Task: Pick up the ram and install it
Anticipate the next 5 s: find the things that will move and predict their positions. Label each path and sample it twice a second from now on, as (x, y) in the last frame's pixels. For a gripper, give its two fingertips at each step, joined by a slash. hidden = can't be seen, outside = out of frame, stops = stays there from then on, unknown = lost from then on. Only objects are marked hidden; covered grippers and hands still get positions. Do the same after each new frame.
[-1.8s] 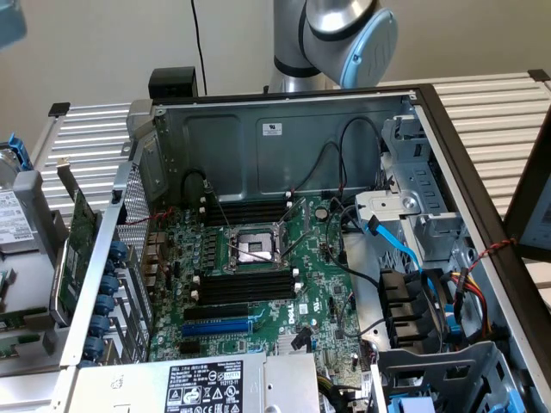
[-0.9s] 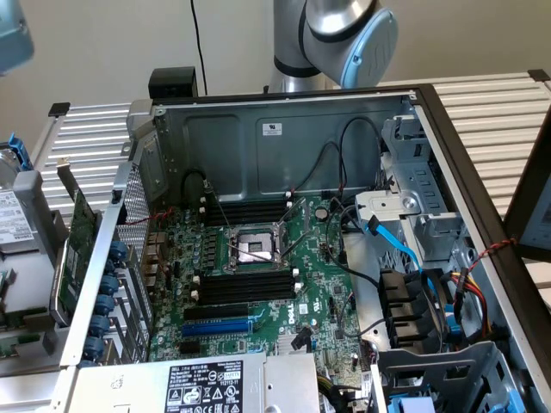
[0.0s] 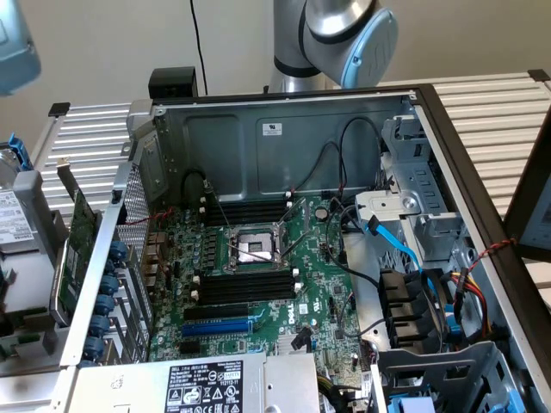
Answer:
green RAM stick: (10, 346) (10, 337) (9, 329) (9, 320) (9, 305) (9, 288) (10, 271) (10, 255) (11, 236) (12, 217) (14, 197)
black robot gripper: outside outside outside outside outside outside outside outside outside (3, 213)/(4, 208) (10, 196)/(11, 191)

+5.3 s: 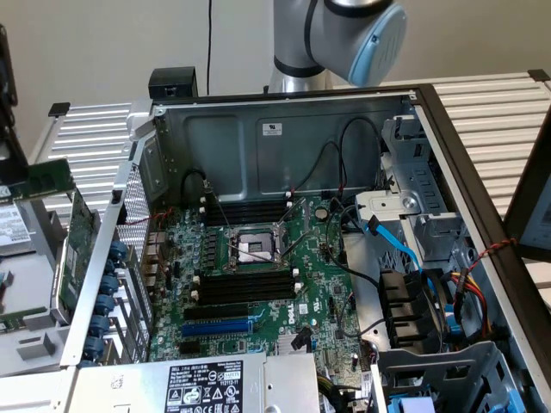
green RAM stick: (15, 184) (26, 168) (40, 158) (59, 156) (78, 155) (99, 153) (124, 152) (148, 150) (171, 148) (192, 146) (202, 145)
black robot gripper: (15, 183)/(16, 178) (31, 165)/(32, 160) (50, 153)/(50, 149) (72, 151)/(73, 146) (95, 149)/(96, 144) (119, 147)/(120, 142) (144, 146)/(145, 141) (170, 145)/(170, 140) (192, 143)/(193, 139) (213, 142)/(213, 138) (222, 141)/(222, 137)

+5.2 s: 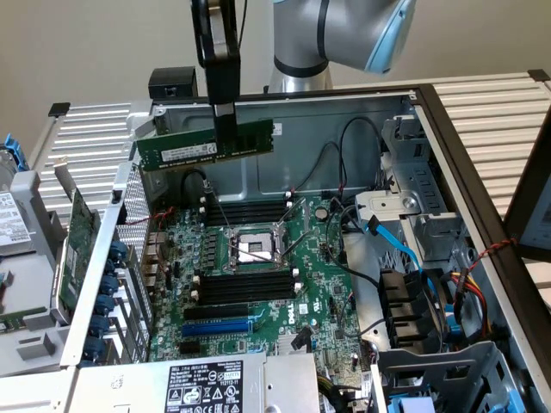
green RAM stick: (206, 145) (209, 142) (212, 140) (215, 136) (218, 132) (221, 127) (224, 127) stops
black robot gripper: (226, 141)/(226, 137) (229, 138)/(229, 134) (232, 136)/(232, 132) (234, 132)/(234, 127) (236, 128)/(236, 123) (240, 124)/(240, 120) stops

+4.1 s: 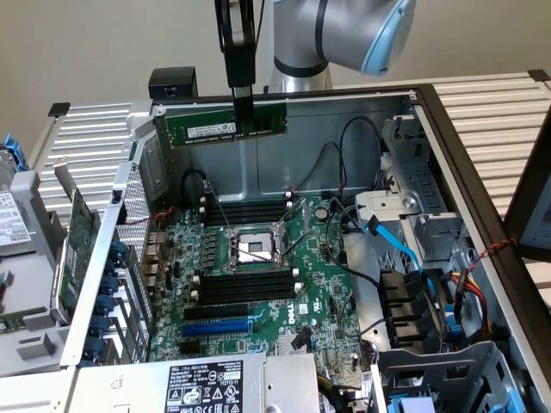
green RAM stick: (227, 125) (227, 125) (227, 126) (227, 126) (227, 126) (228, 133) (227, 141) (228, 146) (229, 151) (231, 159) (232, 168)
black robot gripper: (244, 121)/(244, 117) (244, 122)/(244, 118) (244, 123)/(244, 118) (244, 123)/(244, 119) (244, 124)/(244, 119) (244, 131)/(244, 126) (244, 139)/(244, 135) (244, 145)/(244, 141) (245, 150)/(245, 146) (246, 159)/(246, 154) (247, 167)/(247, 163)

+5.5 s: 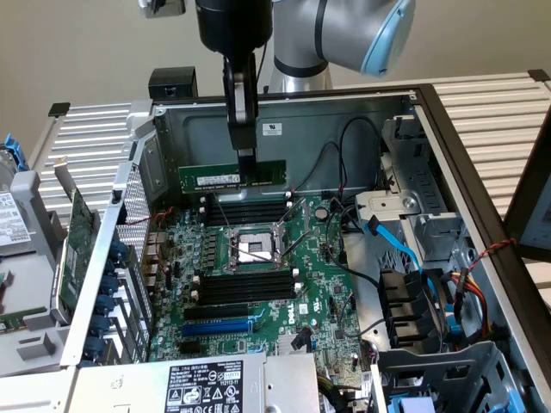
green RAM stick: (232, 176) (234, 184) (235, 191) (236, 196) (236, 202) (237, 207) (238, 212) (238, 214) (238, 216) (239, 219) (239, 223)
black robot gripper: (248, 176)/(248, 171) (249, 183)/(249, 179) (249, 190)/(249, 186) (249, 196)/(249, 191) (250, 201)/(250, 197) (251, 206)/(251, 202) (251, 211)/(251, 207) (252, 213)/(252, 209) (252, 215)/(252, 211) (253, 218)/(253, 214) (253, 222)/(253, 218)

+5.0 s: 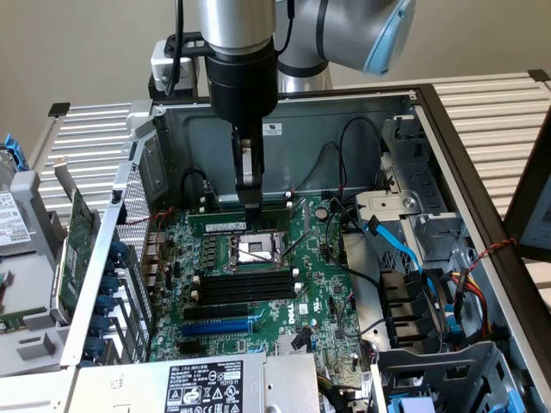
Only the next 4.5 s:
green RAM stick: (239, 223) (240, 227) (241, 231) (242, 236) (242, 241) (243, 247) (243, 252) (244, 257) (244, 262) (244, 265)
black robot gripper: (253, 222)/(253, 218) (254, 227)/(254, 222) (255, 231)/(255, 227) (255, 236)/(255, 231) (256, 241)/(256, 236) (256, 246)/(256, 242) (256, 252)/(256, 248) (257, 257)/(257, 253) (257, 261)/(257, 257) (257, 264)/(257, 260)

